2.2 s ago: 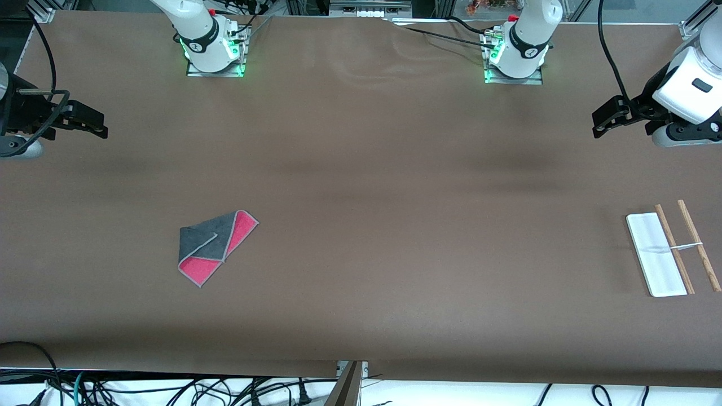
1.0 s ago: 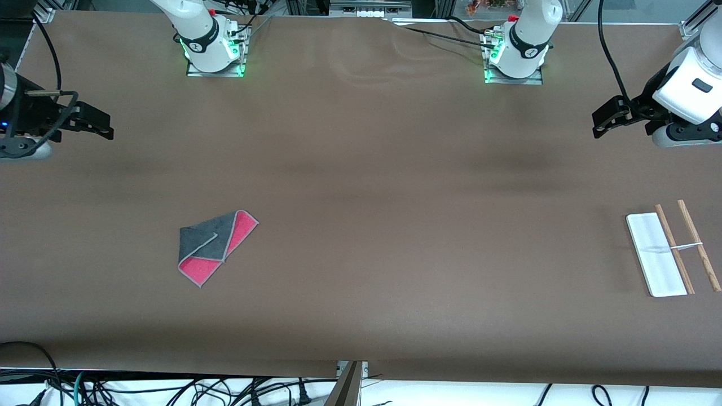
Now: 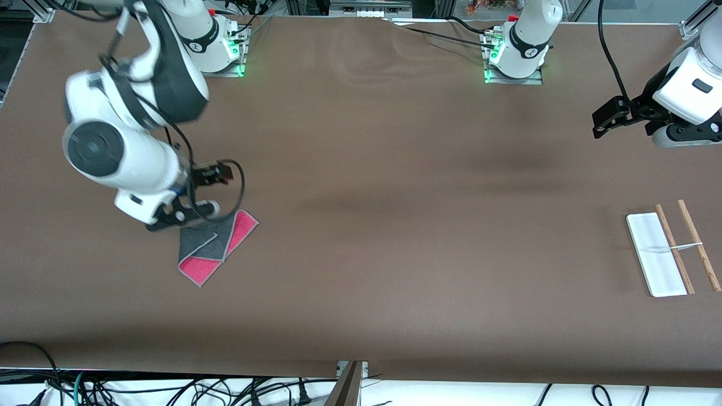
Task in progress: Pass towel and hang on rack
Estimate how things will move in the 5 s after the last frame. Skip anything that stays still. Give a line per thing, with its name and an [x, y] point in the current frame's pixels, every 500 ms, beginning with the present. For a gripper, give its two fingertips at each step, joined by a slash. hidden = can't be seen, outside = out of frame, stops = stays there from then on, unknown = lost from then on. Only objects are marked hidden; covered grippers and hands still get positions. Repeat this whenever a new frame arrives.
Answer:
grey and pink towel: [214, 245] [214, 245] [214, 245] [214, 245] [214, 245] [214, 245] [217, 245] [230, 242] [268, 234] [305, 226] [357, 209]
robot's right gripper: [184, 189]/[222, 179] [215, 216]/[249, 209] [225, 224]/[258, 219] [230, 225]/[261, 220] [238, 228]/[267, 223] [241, 229]/[267, 225] [244, 229]/[262, 226] [252, 227]/[252, 227] [259, 226]/[260, 226] [298, 200]/[299, 200] [372, 165]/[372, 164]

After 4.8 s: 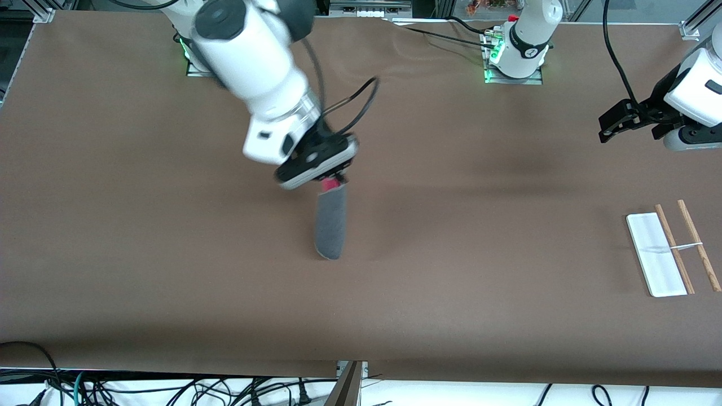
grey and pink towel: [331, 220] [412, 188] [413, 175] [425, 172] [416, 173] [432, 173] [424, 173] stops
robot's left gripper: [604, 136]/[657, 130] [595, 139]/[647, 135] [592, 153]/[642, 151] [564, 162]/[608, 163] [543, 175]/[579, 189] [510, 174]/[535, 198] [478, 175]/[492, 207] [446, 181]/[455, 213] [431, 183]/[440, 217] [424, 188]/[432, 217] [424, 204]/[425, 207]
robot's right gripper: [341, 182]/[341, 182] [415, 148]/[416, 147] [426, 138]/[427, 137] [434, 137]/[434, 137] stops

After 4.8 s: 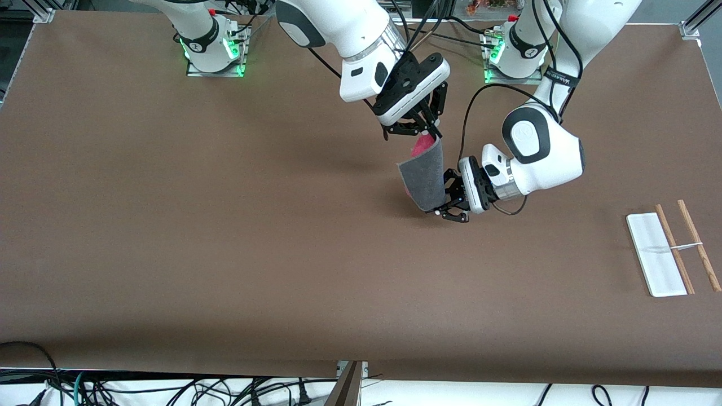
grey and pink towel: [423, 174] [423, 174] [428, 178] [435, 207] [442, 225] [462, 226] [535, 239] [608, 238] [651, 238] [670, 237] [681, 235]
robot's left gripper: [424, 199]/[427, 211] [426, 206]/[426, 207] [429, 208]/[429, 209] [431, 210]/[432, 211] [434, 212]/[435, 212] [479, 226]/[479, 226] [550, 230]/[551, 231] [633, 230]/[633, 231] [682, 235]/[682, 236] [705, 232]/[706, 233] outside
robot's right gripper: [437, 139]/[438, 138] [437, 139]/[438, 138] [437, 139]/[438, 138] [433, 142]/[441, 135] [413, 152]/[448, 124] [402, 161]/[440, 133] [321, 191]/[362, 171] [190, 199]/[231, 183] [101, 191]/[146, 182] [31, 161]/[80, 160] [28, 137]/[76, 136]

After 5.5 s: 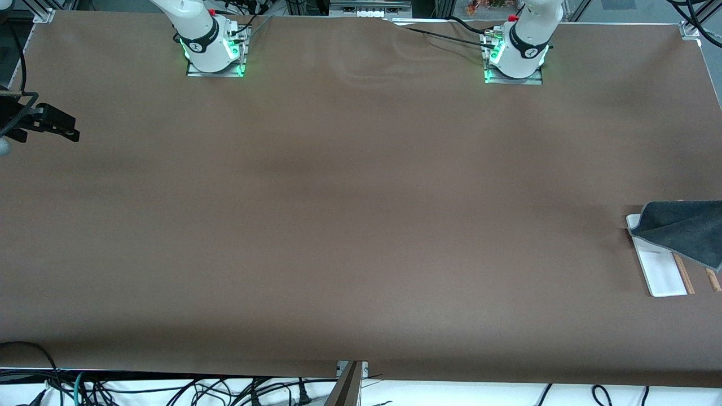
grey and pink towel: [685, 230] [682, 230] [681, 229] [679, 230] [676, 232] [673, 233] stops
robot's left gripper: outside outside outside outside outside outside outside outside outside outside [694, 154]/outside

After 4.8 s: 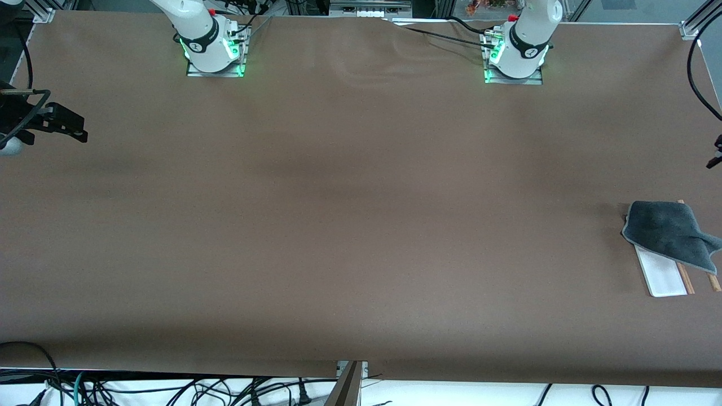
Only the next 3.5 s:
robot's left gripper: [721, 161]/outside [668, 150]/[721, 167] [621, 147]/[672, 155] [607, 133]/[655, 133] [605, 145]/[652, 140] [606, 153]/[654, 148] [606, 158]/[652, 154] [606, 163]/[652, 159]

